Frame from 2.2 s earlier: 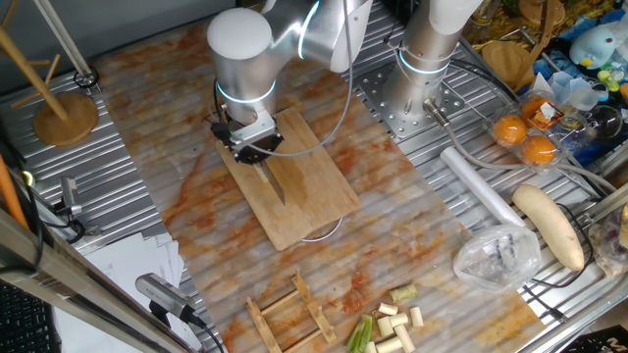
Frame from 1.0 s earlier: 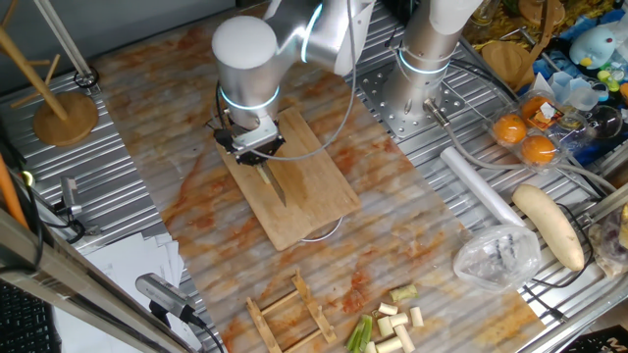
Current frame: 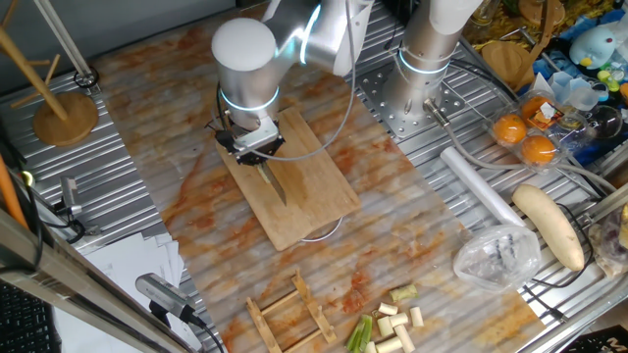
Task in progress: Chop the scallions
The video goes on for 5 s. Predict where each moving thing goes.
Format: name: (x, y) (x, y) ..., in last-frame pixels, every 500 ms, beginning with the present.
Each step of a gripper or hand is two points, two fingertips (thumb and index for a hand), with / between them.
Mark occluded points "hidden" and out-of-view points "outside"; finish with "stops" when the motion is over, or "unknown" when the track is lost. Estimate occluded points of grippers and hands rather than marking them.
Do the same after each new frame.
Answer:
steel kitchen knife: (257, 159) (251, 157) (244, 155) (238, 154) (231, 152) (225, 150) (219, 149) (212, 147) (206, 145) (199, 144) (193, 142)
pale scallion segment: (264, 173) (259, 172) (254, 172) (249, 172) (245, 172) (240, 172) (235, 172) (230, 171) (225, 171) (221, 171) (216, 171)
gripper: (262, 164)/(261, 164) (260, 164)/(259, 164) (254, 164)/(254, 164) (242, 163)/(241, 163) (224, 161)/(224, 161) (205, 159)/(204, 159) (185, 157)/(185, 157) (170, 156)/(169, 156) (159, 156)/(159, 155) (153, 156)/(153, 155) (152, 156)/(152, 155)

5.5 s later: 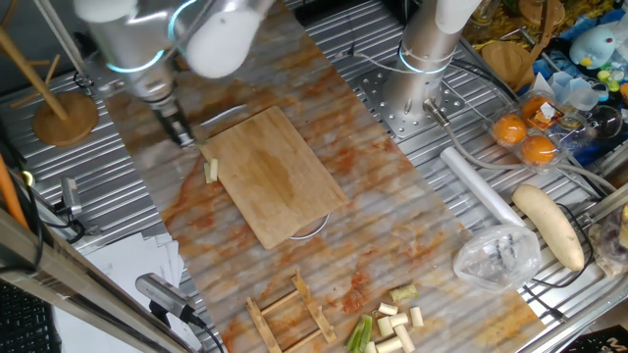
steel kitchen knife: (186, 140) (218, 136) (254, 126) (269, 122) stops
pale scallion segment: (211, 171) (211, 171) (211, 171) (211, 171) (211, 171) (211, 171) (212, 171) (213, 171) (216, 170) (228, 173) (240, 176)
human hand: outside outside outside (67, 156)/(86, 164) (118, 154)/(136, 161) (203, 151)/(218, 156) (205, 153)/(219, 156) (206, 154)/(220, 155) (207, 154)/(221, 156) (211, 152)/(226, 155) (214, 151)/(231, 155)
gripper: (183, 150)/(183, 150) (223, 142)/(223, 142) (263, 130)/(263, 130) (278, 126)/(278, 125) stops

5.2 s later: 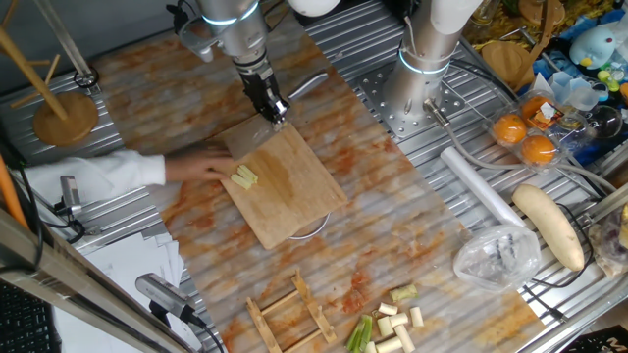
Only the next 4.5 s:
steel kitchen knife: (270, 121) (271, 120) (272, 121) (262, 142) (255, 158) (252, 161) (253, 169) (251, 167) (253, 165) (256, 164)
human hand: (216, 150)/(233, 155) (154, 133)/(168, 141) outside outside outside outside outside outside outside outside
gripper: (278, 127)/(277, 126) (278, 126)/(278, 125) (278, 127)/(277, 126) (264, 151)/(263, 150) (261, 161)/(261, 161) (255, 167)/(255, 167) (257, 171)/(256, 171) (255, 173)/(254, 173) (256, 174)/(256, 174) (261, 170)/(260, 170)

